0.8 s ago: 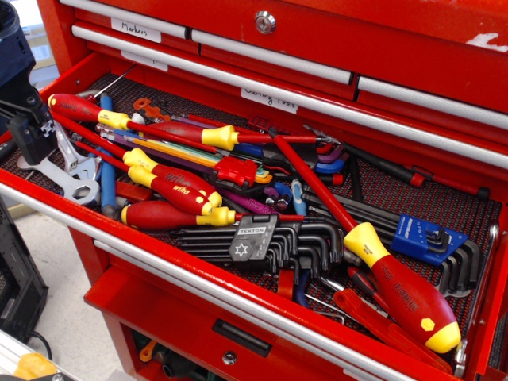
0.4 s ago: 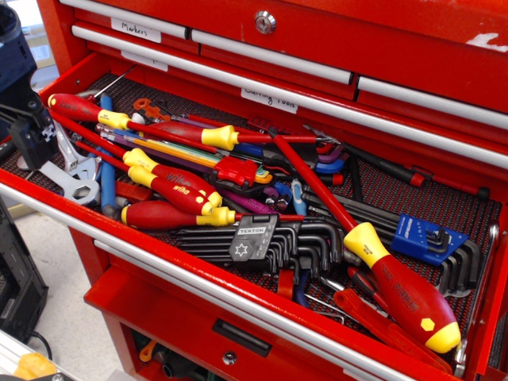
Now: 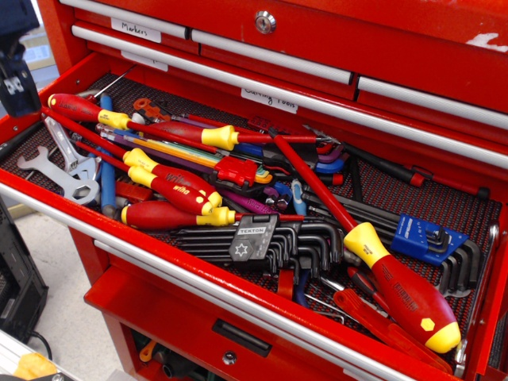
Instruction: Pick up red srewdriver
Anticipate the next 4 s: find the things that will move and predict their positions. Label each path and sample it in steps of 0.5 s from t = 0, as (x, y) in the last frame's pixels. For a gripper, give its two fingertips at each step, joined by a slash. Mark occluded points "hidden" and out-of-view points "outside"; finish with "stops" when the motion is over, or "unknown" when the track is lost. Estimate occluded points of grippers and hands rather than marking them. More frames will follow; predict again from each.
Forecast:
red and yellow screwdriver: (124, 121) (124, 121) (124, 121) (123, 121) (122, 121) (123, 123) (127, 127) (118, 109) (100, 76)
small red Wiha screwdriver: (151, 180) (151, 180) (151, 180) (151, 180) (151, 180) (148, 182) (144, 187) (140, 190) (139, 190)
black robot gripper: (16, 116)/(34, 110) (42, 98)/(66, 77) (60, 92)/(89, 64) (69, 106)/(98, 81) (77, 120)/(108, 97) (81, 128)/(105, 108) (84, 135)/(101, 116) (66, 113)/(81, 94) (33, 73)/(46, 55)

